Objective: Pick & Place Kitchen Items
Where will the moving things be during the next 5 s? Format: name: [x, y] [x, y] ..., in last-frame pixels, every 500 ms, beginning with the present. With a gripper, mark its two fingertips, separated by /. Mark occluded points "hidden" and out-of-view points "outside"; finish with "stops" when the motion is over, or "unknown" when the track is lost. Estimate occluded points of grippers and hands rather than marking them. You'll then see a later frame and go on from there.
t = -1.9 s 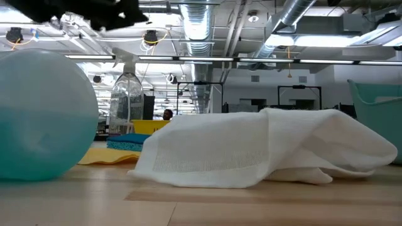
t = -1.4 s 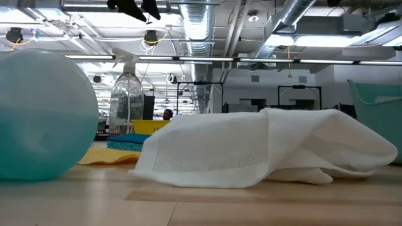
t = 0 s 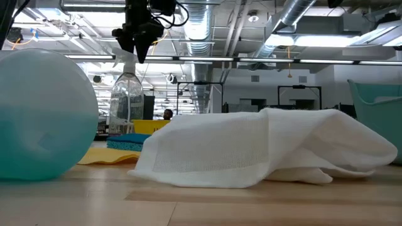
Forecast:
clear spray bottle: [127, 102] [127, 102] [127, 102] [127, 102] [127, 98] [127, 88] [126, 83] [127, 78] [143, 69] [163, 68] [179, 78]
robot's left gripper: [129, 64]/[139, 64] [123, 73]/[132, 74] [123, 74]/[133, 74] [125, 73]/[130, 74] [125, 69]/[129, 69] [122, 58]/[126, 57] [121, 55]/[125, 53] [121, 49]/[126, 47] [134, 42]/[138, 40] [151, 44]/[155, 41] [170, 53]/[174, 50]

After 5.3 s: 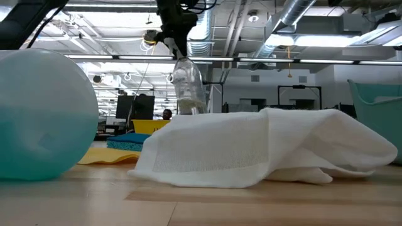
clear spray bottle: [188, 85] [197, 89] [199, 95] [200, 101] [201, 104] [202, 104] [203, 105] [205, 105] [207, 105] [215, 102] [219, 105]
robot's left gripper: [178, 59]/[183, 57] [186, 63]/[190, 61] [187, 68]/[192, 66] [192, 78]/[196, 77] [191, 80]/[196, 78] [192, 80]/[197, 78] [197, 77]/[203, 75] [198, 77]/[205, 75] [205, 74]/[208, 73] [211, 70]/[213, 69] [217, 76]/[220, 75]

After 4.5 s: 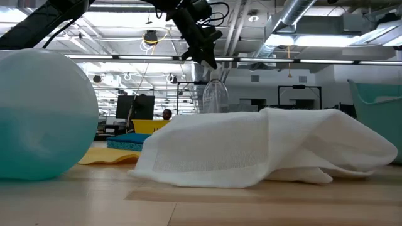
robot's left gripper: [211, 70]/[213, 69] [217, 76]/[220, 75] [216, 76]/[221, 73] [205, 52]/[213, 46] [182, 37]/[187, 29] [156, 33]/[157, 20] outside outside outside outside outside
robot's right gripper: outside outside outside outside outside outside outside outside [288, 20]/[284, 23] [273, 57]/[270, 61] [303, 73]/[291, 80]

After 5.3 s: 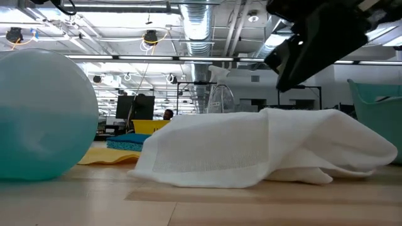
white towel: [261, 148] [261, 148] [261, 146] [240, 142] [235, 140] [231, 115] [222, 76] [214, 38] [249, 18] [312, 18] [357, 24]
robot's right gripper: [290, 80]/[278, 88] [249, 136]/[242, 138] [246, 154]/[236, 155] [233, 177]/[224, 173] [231, 174]/[229, 174] [230, 156]/[230, 156] [216, 36]/[216, 36] outside outside outside outside

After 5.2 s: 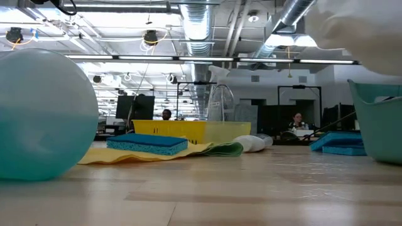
white towel: [371, 26] hidden hidden [399, 70] [393, 91] [393, 97] [393, 99] [392, 106] [391, 110] stops

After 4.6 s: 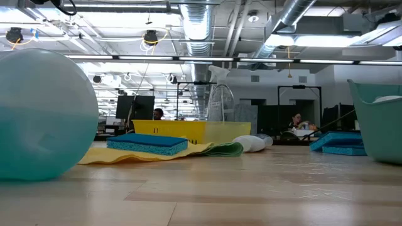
blue sponge: [338, 141] [338, 141] [338, 141] [338, 141] [338, 141] [338, 141] [338, 141] [336, 142] [319, 129] [292, 102] [266, 91]
robot's right gripper: outside [284, 10]/[295, 12] [286, 67]/[298, 63] [288, 100]/[300, 96] [295, 121]/[305, 116] [315, 134]/[324, 127] [327, 139]/[333, 134] [323, 138]/[323, 138] [308, 120]/[308, 120] [284, 84]/[284, 84] [263, 73]/[263, 73]

